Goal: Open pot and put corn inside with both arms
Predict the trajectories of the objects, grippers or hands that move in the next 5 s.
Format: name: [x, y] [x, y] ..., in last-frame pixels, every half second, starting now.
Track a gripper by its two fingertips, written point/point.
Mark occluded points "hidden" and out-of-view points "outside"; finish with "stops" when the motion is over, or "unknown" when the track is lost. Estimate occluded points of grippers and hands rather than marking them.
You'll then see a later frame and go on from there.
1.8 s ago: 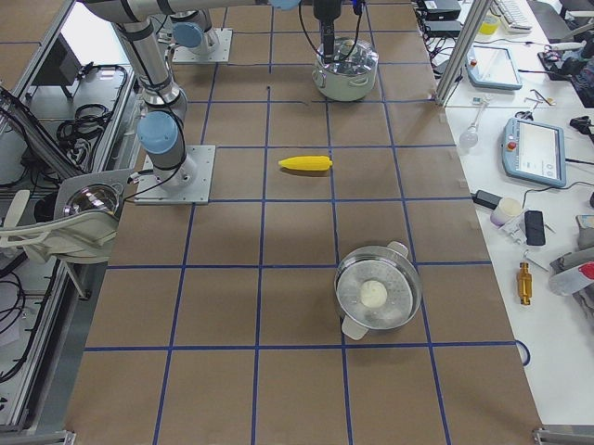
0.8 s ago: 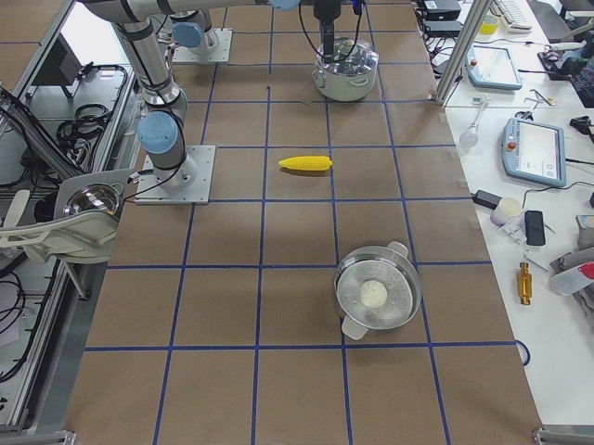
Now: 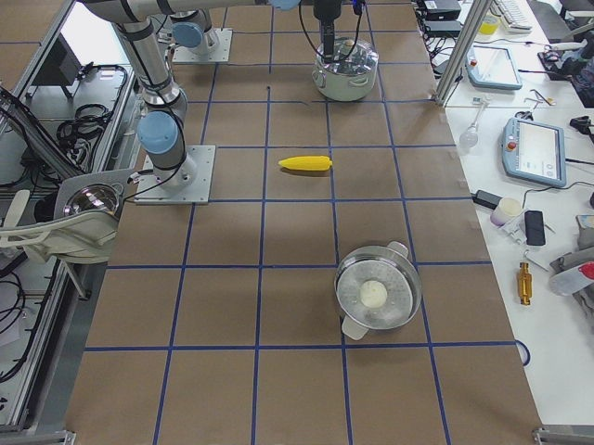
glass pot lid: [347, 56] [347, 56] [347, 56] [347, 56] [347, 56] [347, 56] [348, 52] [349, 48] [351, 44] [347, 37] [342, 29]
right gripper: outside outside outside [357, 44]/[355, 36] [355, 47]/[353, 39] [350, 52]/[349, 44] [350, 49]/[350, 41] [351, 44]/[350, 38] [352, 40]/[351, 34] [348, 33]/[347, 27] [343, 24]/[342, 19]

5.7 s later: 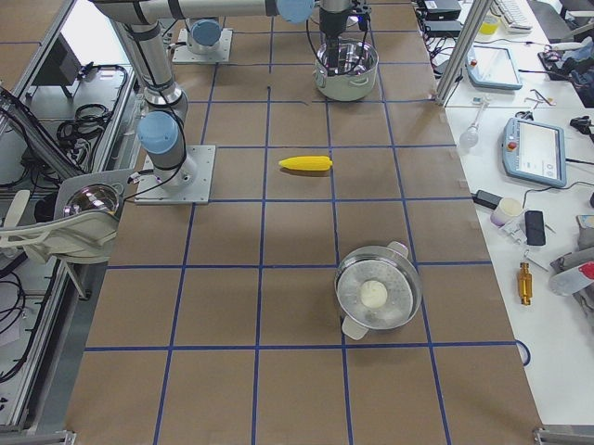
yellow corn cob: [306, 163] [306, 163] [306, 163] [306, 163] [307, 163] [315, 157] [327, 137] [343, 92] [343, 62] [344, 52] [346, 60]
glass pot lid: [336, 19] [332, 23] [329, 27] [327, 29] [327, 29] [327, 29] [327, 29] [327, 29] hidden hidden hidden
left gripper: [332, 71]/[332, 62] [322, 109]/[322, 99] [312, 146]/[312, 136] [306, 167]/[306, 157] [306, 169]/[306, 159] [314, 164]/[314, 154] [328, 143]/[327, 133] [345, 98]/[343, 88] [345, 68]/[343, 59] [345, 54]/[344, 46] [345, 57]/[344, 48]

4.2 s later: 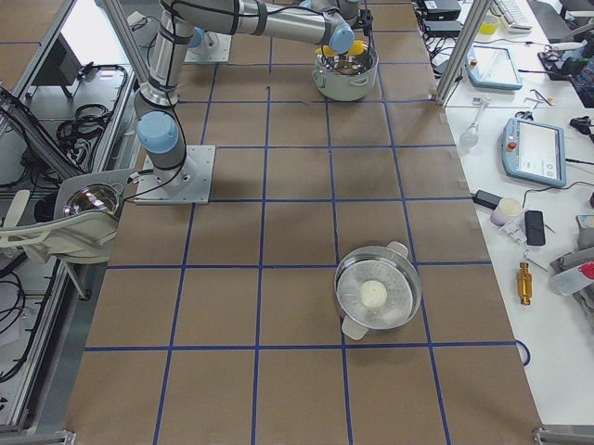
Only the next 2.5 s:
yellow corn cob: [343, 48] [345, 56] [347, 64] stops

